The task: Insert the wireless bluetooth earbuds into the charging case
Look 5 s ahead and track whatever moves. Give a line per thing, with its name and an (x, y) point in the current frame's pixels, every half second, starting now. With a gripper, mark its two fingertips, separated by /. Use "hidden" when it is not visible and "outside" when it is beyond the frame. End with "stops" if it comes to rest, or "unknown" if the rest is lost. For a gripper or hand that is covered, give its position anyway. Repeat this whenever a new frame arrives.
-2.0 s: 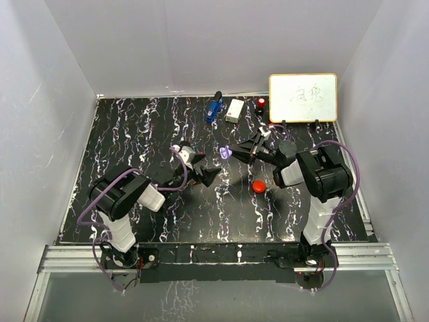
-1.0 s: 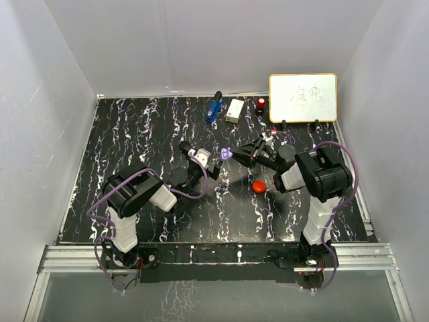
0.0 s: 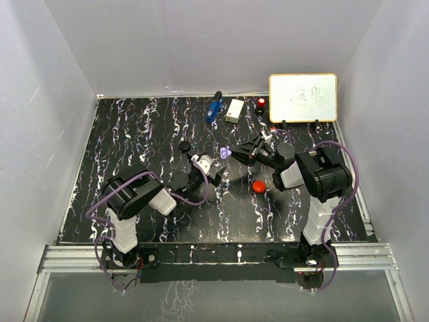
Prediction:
purple charging case: (225, 152) (226, 154) (225, 154) (225, 154) (222, 143) (220, 139) stops
robot's left gripper: (208, 152)/(226, 166) (211, 143)/(230, 158) (205, 141)/(225, 154) (189, 137)/(211, 147) (171, 138)/(193, 137) (176, 161)/(197, 159) (182, 163)/(202, 161) (222, 176)/(242, 181) (239, 181)/(259, 191) (241, 180)/(261, 192) (245, 180)/(262, 190)
robot's right gripper: (229, 148)/(229, 151) (229, 149)/(229, 152) (230, 153)/(230, 156) (230, 157)/(230, 160) (226, 140)/(228, 142) (222, 135)/(226, 140) (240, 139)/(256, 146) (257, 163)/(275, 171) (280, 150)/(298, 163) stops

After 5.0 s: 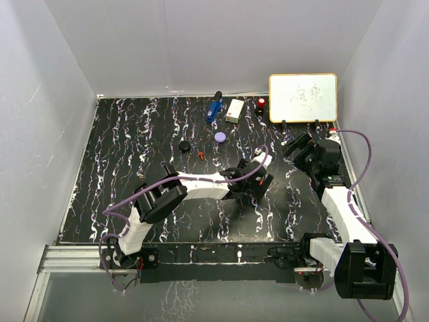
red charging case: (259, 187) hidden (235, 165) (231, 161) (227, 173) (226, 174) hidden hidden hidden (231, 179) (234, 178)
robot's left gripper: (245, 180)/(262, 190) (251, 180)/(262, 187) (242, 185)/(251, 190) (227, 163)/(233, 164) (224, 175)/(230, 175) (222, 176)/(228, 176) (211, 178)/(220, 180) (208, 163)/(218, 167) (217, 174)/(226, 179) (222, 172)/(233, 178) (220, 163)/(233, 170)
robot's right gripper: (282, 147)/(298, 161) (282, 148)/(297, 161) (279, 150)/(294, 161) (262, 156)/(275, 161) (251, 160)/(265, 164) (241, 165)/(255, 167) (243, 163)/(257, 165) (249, 158)/(264, 161) (250, 158)/(265, 161) (248, 161)/(263, 165) (247, 164)/(262, 167)

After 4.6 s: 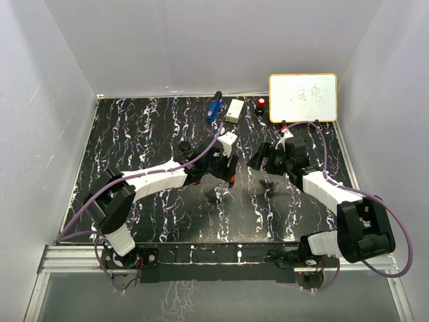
red charging case: (231, 179) (235, 177) (239, 176) (243, 174) (239, 175) hidden hidden (217, 166) (213, 167) stops
robot's left gripper: (222, 166)/(234, 173) (217, 162)/(230, 169) (208, 161)/(223, 166) (199, 162)/(214, 164) (196, 163)/(211, 164) (196, 162)/(211, 163) (197, 162)/(210, 162) (204, 168)/(213, 167) (206, 166)/(214, 165) (209, 166)/(213, 165) (211, 165)/(213, 164)
robot's right gripper: (248, 163)/(263, 167) (246, 165)/(261, 168) (239, 170)/(256, 171) (234, 172)/(253, 170) (235, 176)/(252, 173) (239, 175)/(249, 173) (227, 173)/(236, 168) (213, 172)/(220, 165) (209, 172)/(216, 164) stops

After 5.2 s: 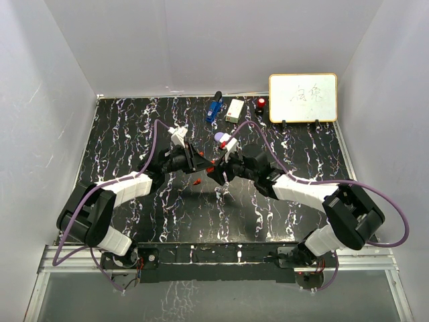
red charging case: (211, 167) (208, 165) (210, 162) (210, 160) (210, 156) stops
robot's left gripper: (210, 165)/(213, 164) (205, 162)/(208, 162) (207, 159)/(209, 158) (207, 157)/(208, 156) (207, 154)/(208, 152) stops
robot's right gripper: (207, 173)/(216, 163) (220, 159)/(233, 150) (214, 165)/(227, 160) (216, 159)/(220, 160) (214, 156)/(216, 158) (213, 156)/(214, 157) (214, 155)/(214, 156) stops

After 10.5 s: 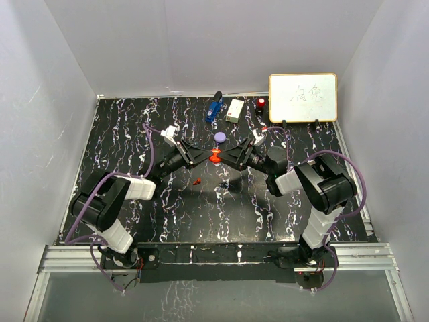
red charging case: (215, 156) (215, 151) (198, 146) (186, 156) (183, 161) (182, 162) (181, 163) (181, 164) (184, 163) (189, 158) (192, 156)
red earbud: hidden (201, 156) (201, 156) (201, 156) hidden hidden hidden hidden hidden hidden (210, 150)
robot's left gripper: (212, 154)/(213, 152) (211, 147)/(212, 146) (194, 142)/(195, 140) (181, 156)/(182, 153) (180, 159)/(181, 156) (178, 160)/(179, 157) (177, 161)/(178, 158) (178, 161)/(179, 159) (179, 163)/(180, 160) (185, 154)/(185, 152) (194, 155)/(193, 153)
robot's right gripper: (217, 154)/(220, 159) (217, 154)/(221, 160) (214, 155)/(224, 158) (202, 167)/(213, 165) (200, 161)/(210, 158) (202, 159)/(208, 156) (201, 156)/(206, 154) (202, 155)/(204, 154) (208, 160)/(209, 159) (211, 151)/(212, 150) (209, 155)/(209, 154)

